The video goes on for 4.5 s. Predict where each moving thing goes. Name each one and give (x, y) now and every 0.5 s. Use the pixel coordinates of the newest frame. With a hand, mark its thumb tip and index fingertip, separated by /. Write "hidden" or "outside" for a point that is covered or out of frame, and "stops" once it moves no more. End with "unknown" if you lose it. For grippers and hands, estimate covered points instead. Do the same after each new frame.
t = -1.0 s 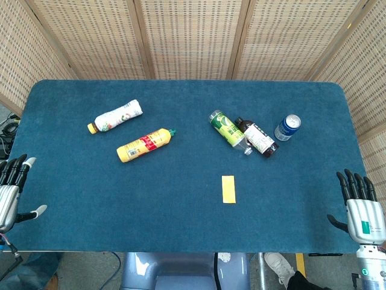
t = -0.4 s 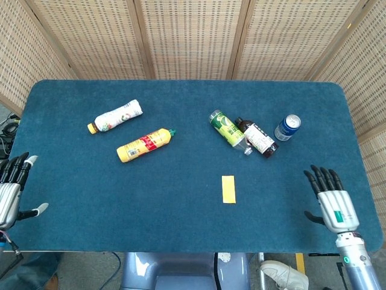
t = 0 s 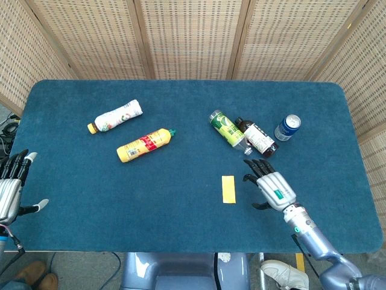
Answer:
yellow tape strip: (229, 189) (229, 189) (229, 189) (229, 189) (229, 189) (229, 188) (229, 187) (225, 167) (198, 169) (180, 191)
right robot hand: (253, 204)/(244, 179) (238, 206)/(228, 185) (235, 206)/(227, 189) (232, 205)/(226, 191) (230, 203)/(225, 192) (229, 199)/(226, 194) (229, 198)/(228, 195) (225, 168)/(226, 165) (206, 172)/(207, 169) (188, 189)/(189, 186)

